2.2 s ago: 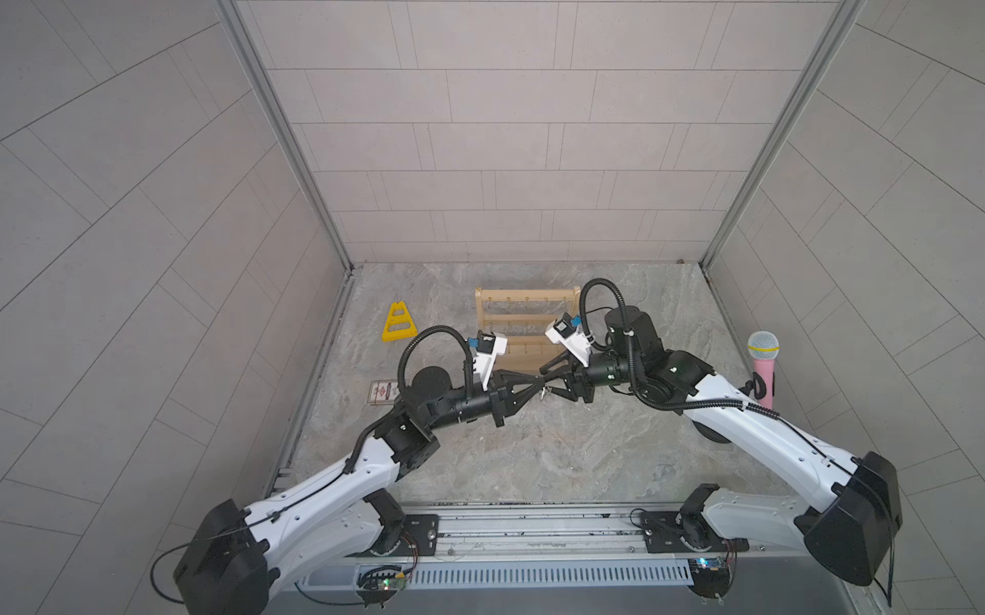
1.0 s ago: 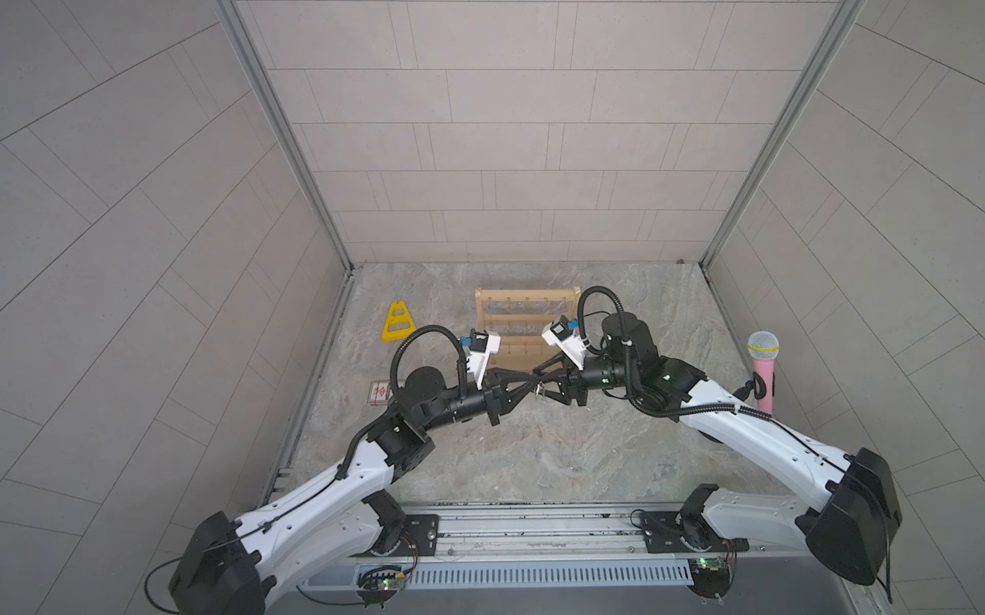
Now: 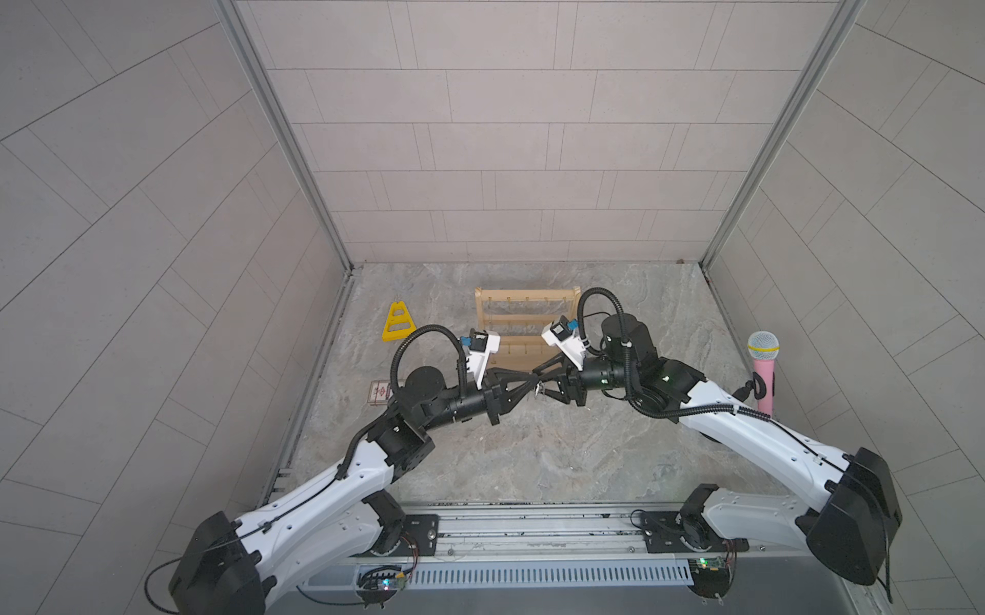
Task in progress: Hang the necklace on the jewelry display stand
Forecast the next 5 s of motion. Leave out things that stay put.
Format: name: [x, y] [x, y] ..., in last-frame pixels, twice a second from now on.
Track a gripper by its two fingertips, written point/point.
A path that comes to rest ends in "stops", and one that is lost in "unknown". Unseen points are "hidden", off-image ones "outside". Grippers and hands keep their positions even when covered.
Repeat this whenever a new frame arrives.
thin chain necklace: [537, 389] [537, 389] [537, 389] [537, 389] [536, 387] [536, 384] [536, 380] [533, 376] [529, 373] [524, 369] [523, 359]
left gripper: [539, 377]/[539, 380] [539, 377]/[539, 380] [539, 377]/[539, 380] [539, 377]/[539, 380] [538, 375]/[538, 378] [537, 372]/[537, 375] [536, 367]/[536, 371] [533, 362]/[533, 366] [530, 358]/[530, 361] [524, 356]/[524, 359] [520, 349]/[520, 352]
right gripper: [532, 371]/[542, 392] [532, 371]/[542, 392] [532, 370]/[543, 391] [532, 367]/[542, 389] [529, 365]/[541, 387] [527, 363]/[539, 387] [524, 362]/[538, 381] [523, 361]/[532, 373] [523, 358]/[526, 365] [524, 355]/[525, 359] [527, 343]/[527, 346]

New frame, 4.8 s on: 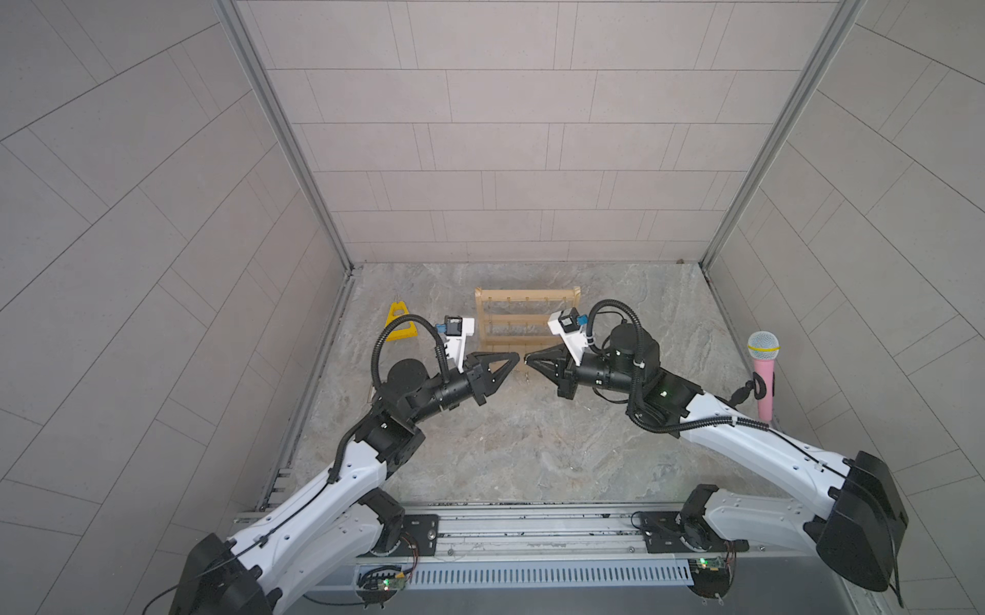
thin chain necklace: [522, 367] [525, 349] [522, 319] [522, 304] [522, 302] [527, 307] [528, 319] [529, 331] [528, 336] stops
left gripper: [519, 355]/[519, 358] [522, 341]/[522, 344] [517, 314]/[517, 317] [517, 302]/[517, 306] [519, 300]/[519, 303] [521, 302]/[521, 305] [519, 312]/[519, 315] [519, 324]/[519, 327] stops
right gripper: [525, 357]/[525, 360] [529, 327]/[529, 331] [523, 297]/[523, 300] [525, 279]/[525, 282] [526, 277]/[526, 280] [534, 279]/[534, 282] [541, 292]/[541, 295] [543, 312]/[543, 315] [541, 325]/[541, 328] [543, 326]/[537, 335] [534, 321]/[526, 330]

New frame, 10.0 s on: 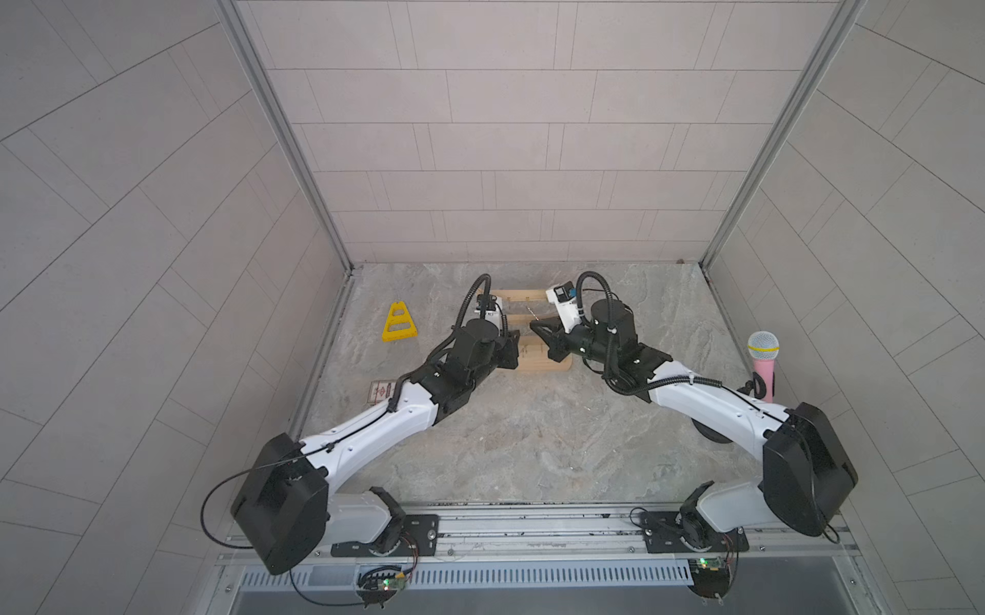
right gripper: [529, 323]/[529, 326] [529, 326]/[529, 329] [529, 324]/[529, 327] [529, 312]/[529, 315] [529, 304]/[529, 307] [526, 306]/[526, 309] [531, 298]/[531, 301] [526, 295]/[526, 298] [525, 298]/[524, 301] [533, 300]/[528, 307] [545, 306]/[536, 313]

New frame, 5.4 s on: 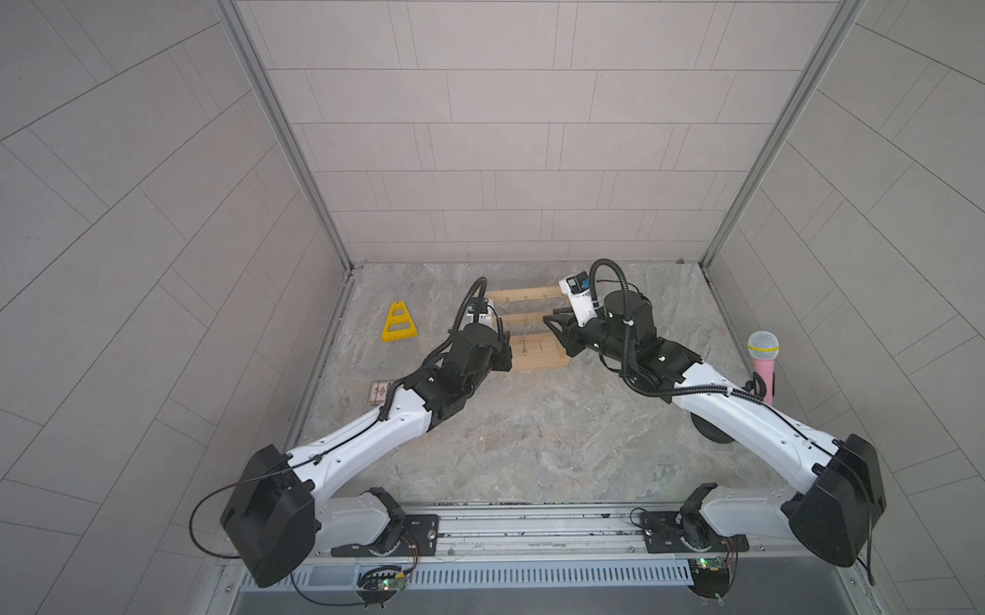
left gripper: [502, 331]/[511, 334] [491, 337]/[503, 340] [485, 341]/[497, 346] stops
right gripper: [554, 311]/[542, 318] [548, 330]/[537, 338] [543, 341]/[532, 347] [538, 340]/[527, 345] [533, 334]/[523, 339] [527, 331]/[523, 334] [523, 335]/[522, 338] [526, 339]/[525, 343] [529, 341]/[528, 344] [532, 340]/[529, 343] [540, 341]/[529, 346]

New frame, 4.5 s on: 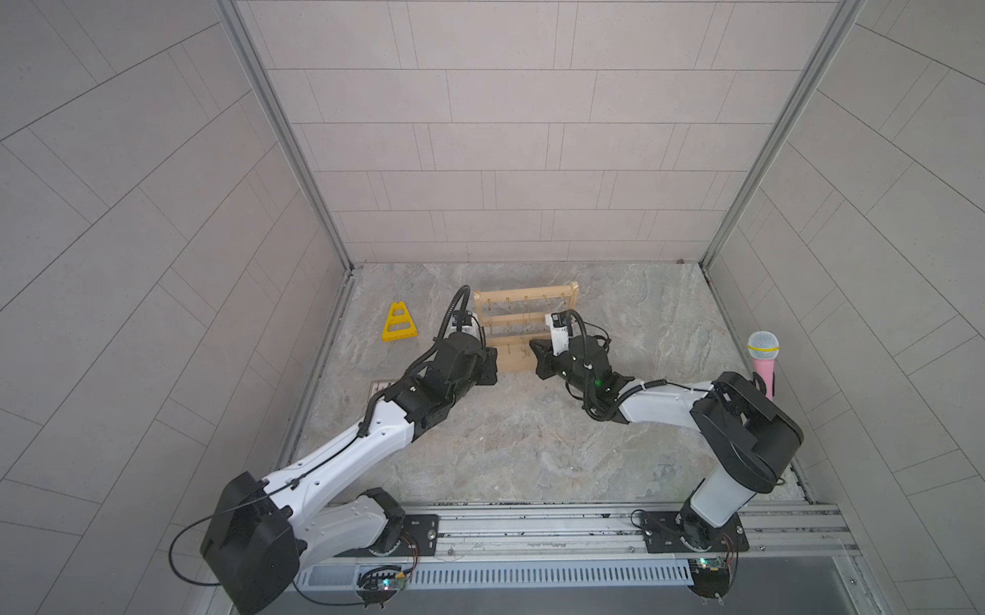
left gripper: [480, 343]/[493, 347] [480, 343]/[494, 347] [489, 364]/[505, 369] [491, 374]/[506, 380] [493, 384]/[508, 391] [494, 392]/[509, 400] [493, 394]/[508, 401] [491, 395]/[507, 403] [487, 394]/[503, 402] stops
right gripper: [532, 340]/[529, 343] [540, 341]/[529, 346] [580, 374]/[565, 380] [591, 380]/[576, 385] [601, 387]/[587, 391] [607, 393]/[594, 396] [597, 398]/[584, 402] [587, 403]/[575, 408] [575, 430]/[564, 437] [566, 440]/[557, 448] [574, 444]/[565, 452]

